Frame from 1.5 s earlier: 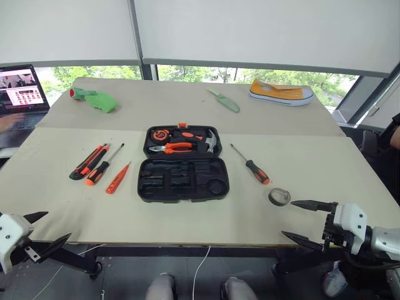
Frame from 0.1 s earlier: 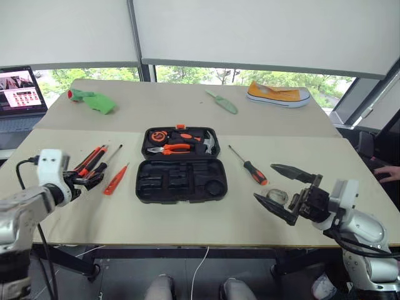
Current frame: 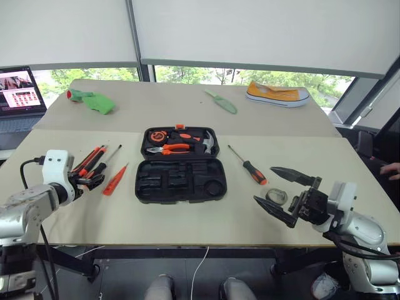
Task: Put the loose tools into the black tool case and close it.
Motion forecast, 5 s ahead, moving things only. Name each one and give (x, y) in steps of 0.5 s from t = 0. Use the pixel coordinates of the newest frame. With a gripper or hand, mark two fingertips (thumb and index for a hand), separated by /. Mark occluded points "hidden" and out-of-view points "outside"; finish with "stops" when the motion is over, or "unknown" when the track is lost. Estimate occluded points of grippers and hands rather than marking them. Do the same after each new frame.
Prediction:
black and orange flathead screwdriver: (101, 167) (104, 167) (107, 166) (132, 163) (164, 163) (175, 163) (174, 166) (179, 166) (179, 167) (176, 167) (175, 168)
orange and black utility knife: (87, 164) (89, 163) (91, 162) hidden hidden hidden hidden (94, 161) (95, 162) (93, 163) (92, 163)
left gripper: (83, 173)/(105, 176) (92, 172)/(108, 173) (100, 170)/(112, 171) (125, 165)/(131, 168) (156, 162)/(158, 166) (166, 161)/(166, 166) (173, 164)/(173, 167) (179, 163)/(179, 166) (168, 164)/(171, 172) (138, 164)/(149, 189) (134, 183)/(146, 207)
right gripper: (270, 167)/(253, 196) (269, 167)/(252, 197) (269, 167)/(252, 198) (268, 162)/(252, 193) (270, 158)/(255, 186) (271, 156)/(255, 184) (269, 164)/(255, 191) (271, 169)/(255, 193) (288, 178)/(268, 198) (325, 194)/(298, 205) (281, 163)/(262, 176)
hand on the right: (389, 179)/(380, 172) (389, 177)/(376, 170) (389, 176)/(372, 167) outside outside outside outside outside outside (399, 176)/(398, 186) outside

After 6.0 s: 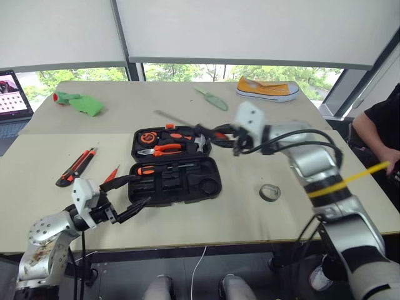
black and orange Phillips screwdriver: (197, 127) (184, 168) (188, 169) (188, 171) (186, 171) (181, 173) (183, 173) (184, 173) (186, 173) (188, 172) (190, 172)
orange voltage tester pen: (108, 181) (113, 180) (112, 180) (112, 180) (109, 181) (104, 184) (106, 184) (107, 183) (108, 182) (111, 177) (159, 176)
orange and black utility knife: (76, 168) (82, 164) (82, 164) (81, 164) (79, 166) (73, 169) (75, 168) (77, 167) (78, 166) (82, 164) (85, 163)
left gripper: (137, 177)/(151, 197) (114, 179)/(137, 195) (116, 183)/(138, 199) (112, 184)/(134, 201) (113, 187)/(134, 204) (107, 186)/(129, 202) (105, 185)/(128, 198) (99, 184)/(123, 192) (98, 180)/(121, 182) (107, 176)/(115, 178) (154, 174)/(154, 181)
right gripper: (208, 129)/(205, 136) (191, 164)/(191, 170) (191, 164)/(191, 173) (200, 128)/(199, 149) (187, 166)/(187, 169) (183, 167)/(183, 171) (196, 162)/(193, 175) (213, 156)/(207, 181) (223, 151)/(215, 186) (227, 153)/(219, 187) (241, 154)/(234, 188)
hand on the right: (398, 161)/(389, 174) (399, 169)/(396, 180) (399, 169)/(395, 179) (399, 169)/(396, 179) (398, 166)/(392, 178) (395, 163)/(384, 174) (396, 164)/(386, 175) (397, 166)/(390, 177) (398, 167)/(394, 179) (399, 174)/(398, 184) (399, 174)/(398, 183)

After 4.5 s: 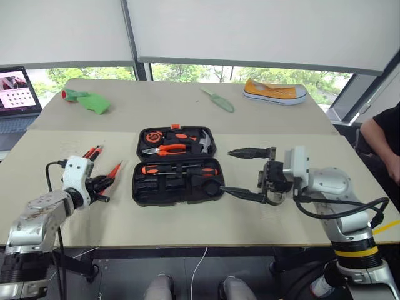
orange voltage tester pen: (111, 177) (159, 176) (164, 177) (163, 178) (162, 179) (162, 179) (161, 179) (161, 180) (166, 178) (160, 181) (162, 180)
orange and black utility knife: (82, 164) (85, 163) (88, 162) hidden (86, 163) (86, 163) (85, 164) (83, 166) (92, 161) (92, 165) (143, 170)
left gripper: (107, 176)/(115, 178) (154, 174)/(154, 181) (158, 174)/(158, 181) (158, 174)/(159, 182) (158, 171)/(161, 185) (167, 174)/(168, 177) (165, 175)/(165, 178) (72, 179)/(98, 184) (50, 171)/(77, 172) (90, 161)/(106, 165) (139, 166)/(144, 177)
right gripper: (227, 153)/(219, 187) (241, 154)/(234, 188) (243, 159)/(235, 192) (244, 160)/(236, 193) (245, 165)/(238, 198) (246, 166)/(238, 199) (249, 165)/(240, 196) (252, 168)/(239, 199) (244, 172)/(232, 201) (243, 170)/(230, 200) (252, 171)/(241, 201)
hand on the right: (399, 174)/(398, 184) (399, 174)/(398, 183) (399, 184)/(397, 194) (386, 180)/(379, 178) (388, 164)/(381, 163) outside outside outside outside outside outside

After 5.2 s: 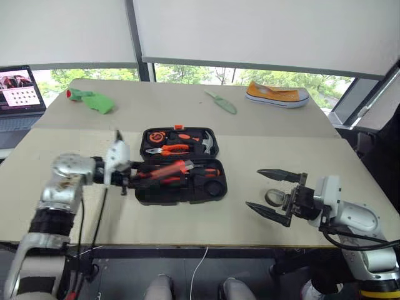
orange and black utility knife: (164, 171) (173, 187) (174, 191) (175, 193) (175, 193) (175, 193) (176, 195) stops
left gripper: (158, 167)/(159, 182) (166, 183)/(169, 196) (173, 187)/(175, 194) (180, 188)/(181, 191) (183, 187)/(184, 190) (182, 189)/(183, 192) (182, 187)/(183, 190) (173, 183)/(176, 195) (153, 182)/(159, 209) (149, 193)/(153, 225) (156, 193)/(162, 225)
right gripper: (256, 171)/(246, 202) (256, 172)/(245, 204) (253, 174)/(242, 204) (251, 175)/(240, 205) (251, 175)/(239, 205) (250, 177)/(239, 207) (250, 178)/(239, 208) (268, 184)/(255, 212) (306, 200)/(289, 223) (308, 207)/(293, 227) (275, 197)/(266, 213)
hand on the right: outside (360, 150)/(354, 154) (361, 150)/(356, 154) (362, 150)/(356, 154) (360, 152)/(353, 155) (363, 152)/(356, 156) (380, 133)/(372, 142) (395, 119)/(389, 127) (396, 119)/(391, 127) (388, 117)/(382, 125) (371, 145)/(365, 151)

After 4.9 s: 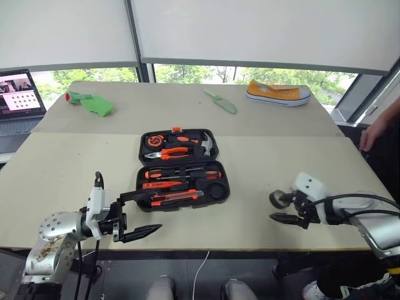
black tool case: (181, 170) (178, 170) (177, 170) (179, 170) (178, 170) (178, 173) (179, 185) (179, 192) (178, 192) (180, 191) (183, 181)
black and orange flathead screwdriver: (173, 172) (169, 172) (168, 172) (170, 171) (169, 171) (169, 175) (169, 187) (169, 194) (169, 193) (170, 193) (174, 187)
black and orange Phillips screwdriver: (191, 176) (188, 176) (187, 175) (188, 175) (188, 175) (189, 179) (190, 193) (191, 201) (191, 201) (192, 200) (196, 193)
orange voltage tester pen: (163, 184) (161, 184) (159, 184) (161, 184) (160, 184) (159, 188) (158, 201) (157, 208) (156, 208) (158, 206) (163, 200)
orange and black utility knife: (175, 197) (173, 197) (171, 197) (173, 196) (172, 196) (171, 201) (169, 217) (167, 225) (166, 225) (168, 223) (174, 216)
roll of black tape: (279, 199) (261, 193) (230, 185) (220, 187) (213, 187) (214, 193) (215, 212) (215, 222) (215, 222) (216, 221) (220, 211)
left gripper: (157, 193)/(162, 225) (152, 193)/(159, 223) (141, 186)/(151, 213) (129, 181)/(143, 203) (109, 164)/(120, 170) (130, 166)/(132, 168) (139, 177)/(141, 180) (144, 177)/(145, 180) (152, 167)/(152, 170) (153, 164)/(152, 167) (145, 157)/(145, 161)
right gripper: (279, 197)/(269, 216) (259, 194)/(254, 199) (232, 179)/(229, 189) (230, 172)/(227, 186) (225, 156)/(222, 163) (220, 161)/(220, 164) (222, 179)/(222, 182) (220, 182)/(220, 185) (214, 174)/(215, 178) (214, 168)/(215, 172) (222, 158)/(222, 162)

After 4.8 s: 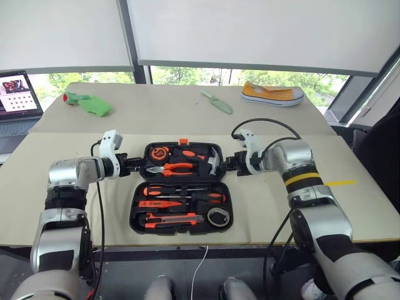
black tool case: (182, 188) (185, 170) (186, 179) (188, 188) (188, 193) (187, 185) (184, 182) (184, 183) (181, 183) (177, 185) (174, 187)
black and orange flathead screwdriver: (173, 191) (176, 181) hidden hidden hidden hidden hidden hidden hidden hidden hidden
black and orange Phillips screwdriver: (194, 197) (198, 186) hidden hidden hidden hidden hidden hidden hidden hidden hidden
orange voltage tester pen: (161, 204) (167, 195) hidden hidden hidden hidden hidden hidden hidden hidden hidden
orange and black utility knife: (171, 221) (179, 210) hidden hidden hidden hidden hidden hidden hidden hidden hidden
roll of black tape: (218, 217) (224, 203) hidden hidden hidden hidden hidden hidden hidden hidden hidden
left gripper: (151, 161)/(150, 166) (136, 151)/(138, 154) (141, 159)/(142, 162) (147, 167)/(147, 170) (149, 176)/(149, 179) (172, 170)/(173, 172) (199, 176)/(199, 178) (197, 179)/(197, 182) (194, 178)/(194, 181) (190, 183)/(190, 185) (187, 186)/(187, 188)
right gripper: (218, 164)/(219, 167) (227, 151)/(226, 154) (223, 176)/(223, 179) (220, 202)/(219, 204) (215, 214)/(214, 217) (224, 203)/(223, 206) (220, 196)/(219, 199) (208, 200)/(208, 202) (201, 198)/(201, 201) (209, 199)/(209, 201) (208, 199)/(208, 202)

